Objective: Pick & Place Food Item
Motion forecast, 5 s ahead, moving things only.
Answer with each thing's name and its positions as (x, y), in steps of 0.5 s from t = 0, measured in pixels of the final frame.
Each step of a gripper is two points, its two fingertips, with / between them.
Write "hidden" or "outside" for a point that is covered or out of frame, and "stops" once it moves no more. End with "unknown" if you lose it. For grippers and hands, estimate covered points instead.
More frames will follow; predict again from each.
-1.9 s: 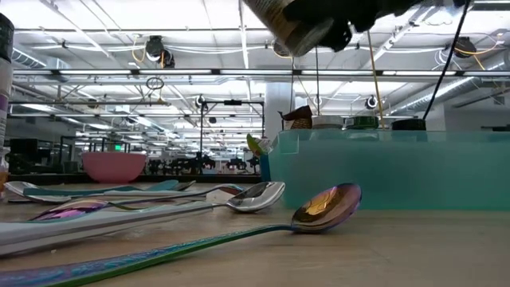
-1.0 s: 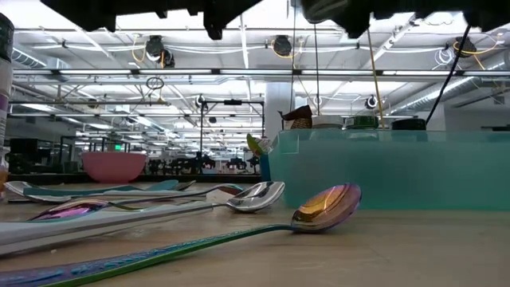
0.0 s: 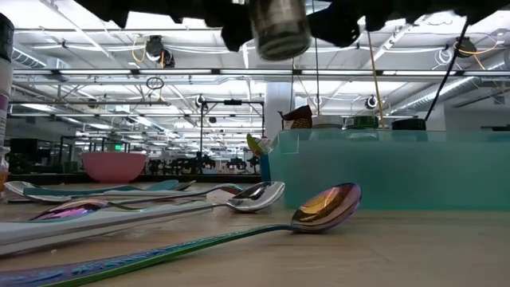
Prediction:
spice jar with nutrition label: (277, 14) (264, 35) (261, 40) (269, 37) (345, 34) (431, 90) (454, 140) (455, 147) stops
robot's left gripper: (297, 14)/outside (280, 57)/(285, 36) (281, 53)/(285, 32) (281, 56)/(286, 33) (255, 19)/outside (256, 34)/(253, 6) (256, 36)/(253, 6) (256, 24)/outside outside (125, 37)/outside outside
robot's right gripper: outside/(291, 28) outside/(294, 12) outside/(263, 24) outside/(263, 25) outside/(338, 1) (439, 54)/(417, 73) (456, 101)/(432, 113) (474, 95)/(437, 114) outside/(423, 9) outside outside

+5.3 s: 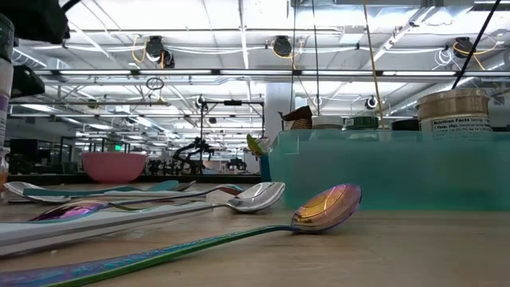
small corked glass jar: (1, 171) (3, 170) (10, 170) (12, 170) (27, 170) (33, 171) (33, 171) (42, 158) (125, 116) (207, 74) (274, 40)
teal plastic spoon: (104, 190) (105, 190) (107, 190) (107, 191) (107, 191) (107, 191) (110, 191) (113, 189) (115, 190) stops
metal spoon with white handle: (108, 194) (109, 194) (112, 195) (112, 195) (112, 195) (112, 195) (116, 195) (114, 195) (116, 195) stops
robot's left gripper: outside outside outside outside (18, 186)/outside (43, 175)/(6, 184) (44, 193)/(10, 201) (54, 177)/(30, 180) (172, 49)/(166, 37) (273, 55)/(274, 48) (274, 60)/(275, 53)
robot's right gripper: outside outside outside outside outside outside outside outside outside outside/(275, 11) (262, 13)/(262, 33)

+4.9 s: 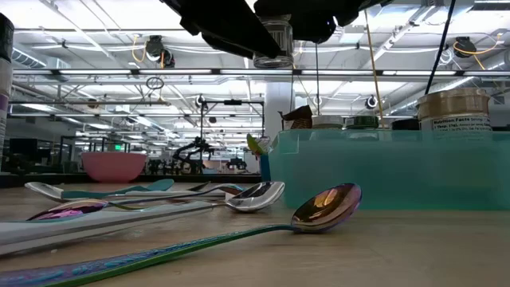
spice jar with nutrition label: (457, 146) (457, 146) (457, 146) (467, 145) (468, 145) (469, 145) (476, 145) (494, 145) (488, 145) stops
small corked glass jar: (273, 41) (277, 37) (363, 78) (414, 110) (390, 119) (366, 128) (352, 133) hidden hidden hidden hidden
robot's left gripper: (274, 60)/(276, 53) (276, 58)/(279, 45) (260, 41)/(255, 14) (261, 48)/(259, 24) (261, 49)/(260, 26) (262, 51)/(262, 29) (261, 53)/(261, 31) (261, 53)/(261, 31) (259, 48)/(258, 25) (179, 10)/outside (62, 112)/outside
robot's right gripper: (258, 12)/(260, 34) (267, 13)/(267, 26) (352, 59)/(346, 72) (401, 96)/(390, 106) (360, 73)/(353, 84) (321, 114)/(313, 122) (366, 137)/(354, 141) (379, 145)/(358, 151) (367, 70)/(346, 91) outside outside

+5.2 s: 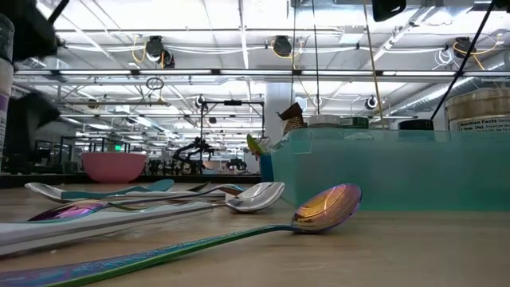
purple-label spice bottle with black cap: (0, 116) (1, 115) (6, 114) (12, 114) (12, 114) (12, 114) (9, 113) (12, 112) (75, 59) (196, 27) (242, 46)
robot's left gripper: (25, 150)/outside (0, 164)/outside (8, 233)/outside (15, 215)/outside (20, 204)/outside (25, 201)/outside (25, 201)/outside (70, 188)/outside (64, 91)/outside (217, 57)/(211, 39) (259, 84)/(260, 72)
robot's right gripper: outside outside outside outside outside outside outside outside outside outside outside/(263, 19)

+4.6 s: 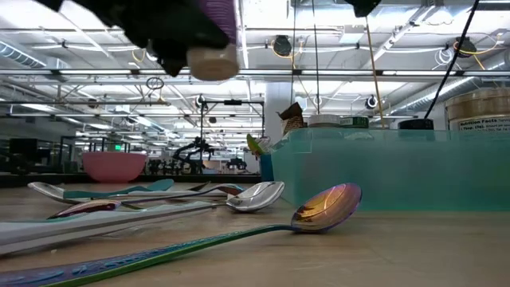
purple-label spice bottle with black cap: (214, 29) (245, 48) (245, 51) (246, 51) (290, 31) (340, 81) (336, 134) (349, 145) stops
robot's left gripper: (228, 59)/(223, 41) (259, 89)/(259, 78) (258, 95)/(259, 85) (258, 97)/(260, 84) (246, 53)/(236, 16) (242, 31)/outside (229, 44)/(221, 13) (221, 53)/(212, 24) (197, 98)/(190, 73) (123, 176)/(141, 171) (124, 204)/(144, 202)
robot's right gripper: outside outside/(255, 18) (235, 6)/(244, 37) (236, 9)/(240, 31) outside/(281, 8) (334, 40)/(327, 54) (327, 89)/(314, 99) (336, 91)/(316, 110) (363, 0)/(330, 41) outside/(340, 18) outside/(339, 16)

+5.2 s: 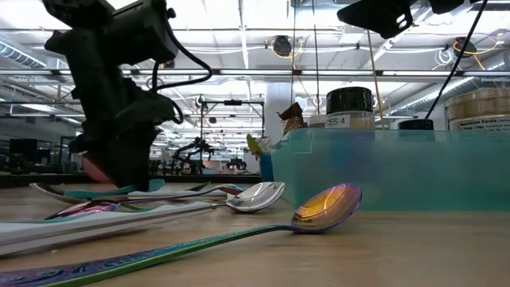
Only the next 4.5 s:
teal plastic spoon: (116, 191) (115, 179) (168, 119) (210, 80) (224, 74) (236, 78) (238, 80) (234, 79) (235, 67) (239, 51)
metal spoon with white handle: (120, 195) (63, 194) (44, 195) stops
robot's left gripper: (125, 204)/(138, 203) (135, 199)/(136, 199) (195, 116)/(196, 115) (230, 59)/(231, 58) (239, 66)/(240, 67) (257, 74)/(258, 75) (254, 73)/(255, 74) (255, 70)/(256, 71) (256, 67)/(259, 69) (258, 35)/(271, 38)
robot's right gripper: outside/(339, 17) outside/(339, 17) outside/(334, 15) (298, 3)/(302, 43) (270, 21)/(282, 55) (271, 31)/(283, 60) (276, 47)/(281, 55) (278, 54)/(280, 57) (285, 61)/(285, 61) (289, 46)/(289, 46)

